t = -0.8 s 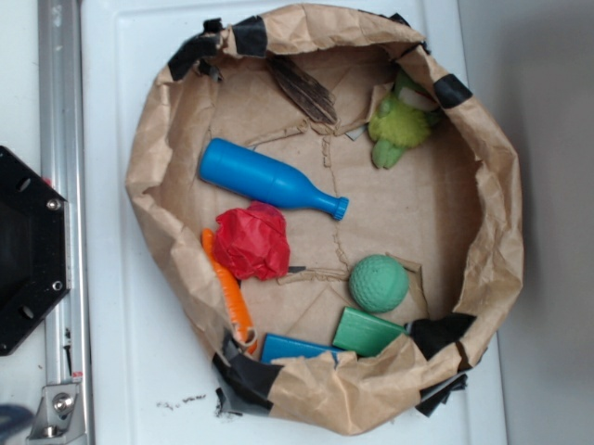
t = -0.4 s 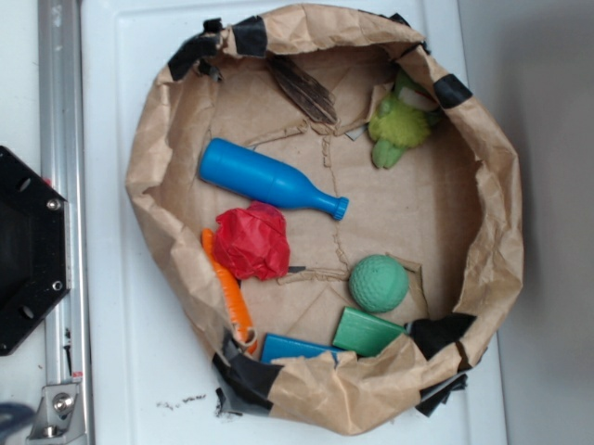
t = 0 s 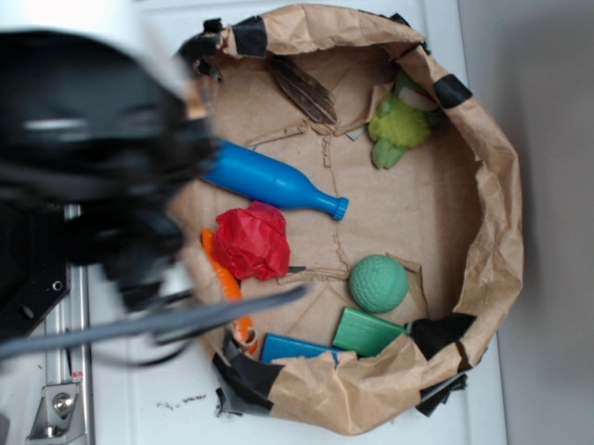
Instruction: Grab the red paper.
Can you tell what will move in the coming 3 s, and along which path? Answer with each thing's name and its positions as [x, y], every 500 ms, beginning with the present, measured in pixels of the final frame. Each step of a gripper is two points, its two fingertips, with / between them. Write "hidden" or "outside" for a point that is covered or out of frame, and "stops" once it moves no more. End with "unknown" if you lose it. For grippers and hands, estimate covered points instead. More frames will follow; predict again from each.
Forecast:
crumpled red paper: [252, 241] [252, 241] [230, 237] [219, 232] [239, 201] [263, 163] [278, 141]
blue plastic bottle: [268, 179] [268, 179] [282, 154] [281, 156] stops
black robot gripper: [130, 250]/[135, 153] [256, 246]/[257, 157] [255, 254]/[256, 181] [239, 252]/[239, 205] [259, 224]/[257, 179] [285, 192]/[282, 143] [301, 173]/[297, 121]

